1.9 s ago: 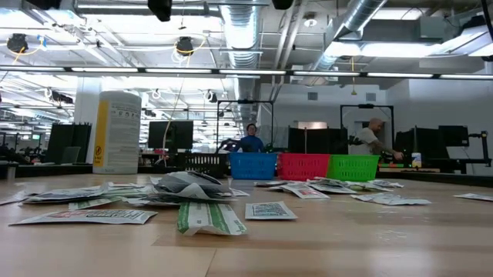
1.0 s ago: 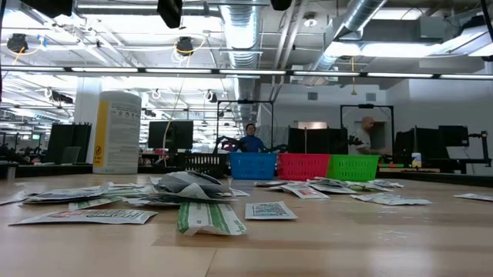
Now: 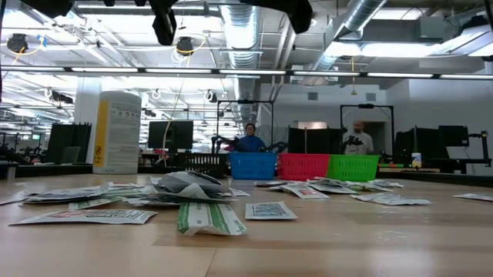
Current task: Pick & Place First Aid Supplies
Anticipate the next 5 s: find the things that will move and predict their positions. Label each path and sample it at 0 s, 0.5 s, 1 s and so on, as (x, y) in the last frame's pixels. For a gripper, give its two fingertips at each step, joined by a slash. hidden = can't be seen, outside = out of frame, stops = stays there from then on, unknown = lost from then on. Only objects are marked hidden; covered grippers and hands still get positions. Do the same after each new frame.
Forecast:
white paper packet: hidden hidden hidden hidden hidden hidden (207, 53) (200, 114) hidden hidden hidden
robot's left gripper: outside outside outside outside outside outside (189, 47)/(189, 47) (194, 115)/(194, 115) (203, 132)/(203, 132) (206, 133)/(209, 133) (221, 89)/(223, 85)
robot's right gripper: outside outside outside outside outside outside (279, 74)/(279, 74) (262, 112)/(262, 112) (256, 107)/(256, 107) stops

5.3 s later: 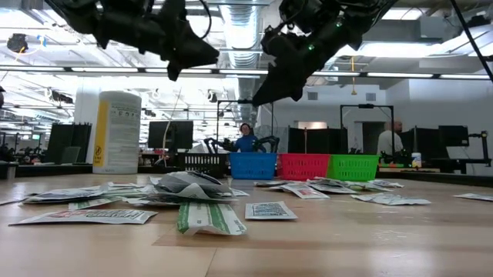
green and white bandage packet: (210, 218) (210, 218) (210, 218) (210, 218) (210, 218) (229, 214) (249, 211) (271, 207) (282, 202) (250, 138) (220, 75)
small printed ointment sachet: (270, 210) (270, 210) (270, 210) (270, 210) (270, 210) hidden hidden hidden (303, 208) (306, 208) (309, 208)
robot's left gripper: (217, 61)/(218, 55) (190, 49)/(188, 40) (154, 18)/(148, 3) (144, 10)/outside (145, 19)/(139, 4) (144, 32)/(139, 17) stops
robot's right gripper: (251, 104)/(251, 104) (237, 76)/(237, 76) (251, 16)/(251, 16) (231, 84)/(231, 90) (201, 143)/(195, 162) (222, 212)/(213, 209) (252, 232)/(244, 224) (272, 243)/(267, 236) (256, 232)/(256, 232) (237, 137)/(237, 137) outside

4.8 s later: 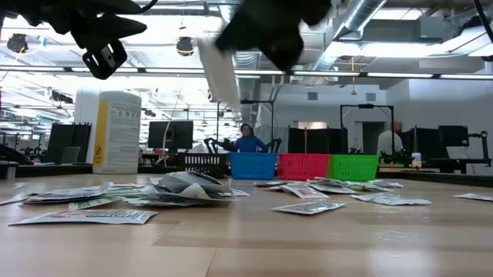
robot's left gripper: (145, 29)/(140, 14) (145, 27)/(138, 12) outside outside outside outside outside outside stops
robot's right gripper: (216, 49)/(216, 49) outside outside outside outside outside outside outside outside outside outside

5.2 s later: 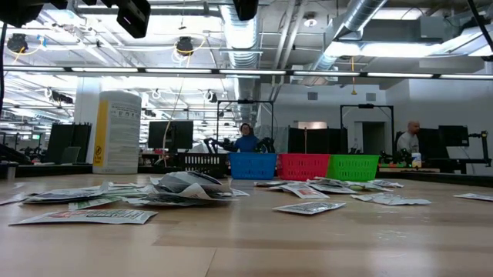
green and white bandage packet: hidden hidden hidden hidden hidden hidden hidden hidden (203, 12) (211, 49) (206, 92)
robot's left gripper: outside outside outside outside outside outside outside outside (190, 9)/(190, 9) (208, 56)/(208, 56) (200, 97)/(200, 97)
robot's right gripper: outside outside outside outside outside outside outside outside outside (265, 33)/(265, 33) (249, 44)/(249, 44)

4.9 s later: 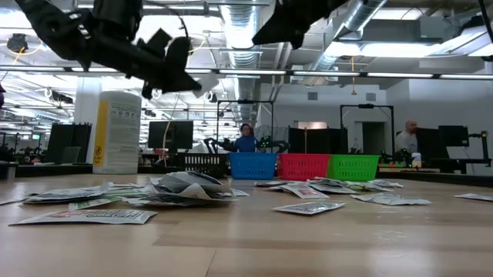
green and white bandage packet: (206, 84) (206, 127) (205, 135) hidden hidden hidden hidden hidden hidden hidden hidden
robot's left gripper: (200, 88)/(201, 87) (202, 129)/(202, 128) (201, 135)/(202, 135) (200, 134)/(204, 131) (208, 126)/(211, 121) (204, 94)/(200, 85) (203, 92)/(199, 81) (198, 85)/(193, 72) (152, 35)/(148, 29) outside (92, 20)/(91, 20)
robot's right gripper: (253, 42)/(253, 42) (254, 67)/(254, 67) (255, 70)/(255, 70) (252, 70)/(252, 70) (254, 119)/(254, 119) (254, 127)/(254, 127) (253, 123)/(253, 123) (238, 104)/(238, 104) (219, 52)/(219, 53) (219, 24)/(220, 25) (216, 24)/(216, 25)

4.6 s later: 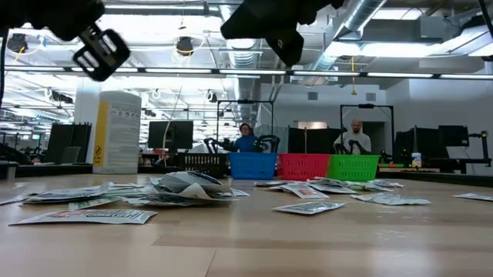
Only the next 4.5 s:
robot's left gripper: outside (86, 29)/(85, 28) (75, 18)/(74, 17) (92, 43)/(91, 42) (98, 143)/(97, 143) (101, 173)/(97, 170) (102, 187)/(103, 181) (105, 199)/(107, 199) (104, 195)/(105, 195) (104, 192)/(105, 190)
robot's right gripper: (223, 33)/(224, 34) (215, 27)/(215, 28) (157, 71)/(157, 72) (159, 94)/(159, 94) (181, 109)/(181, 110) stops

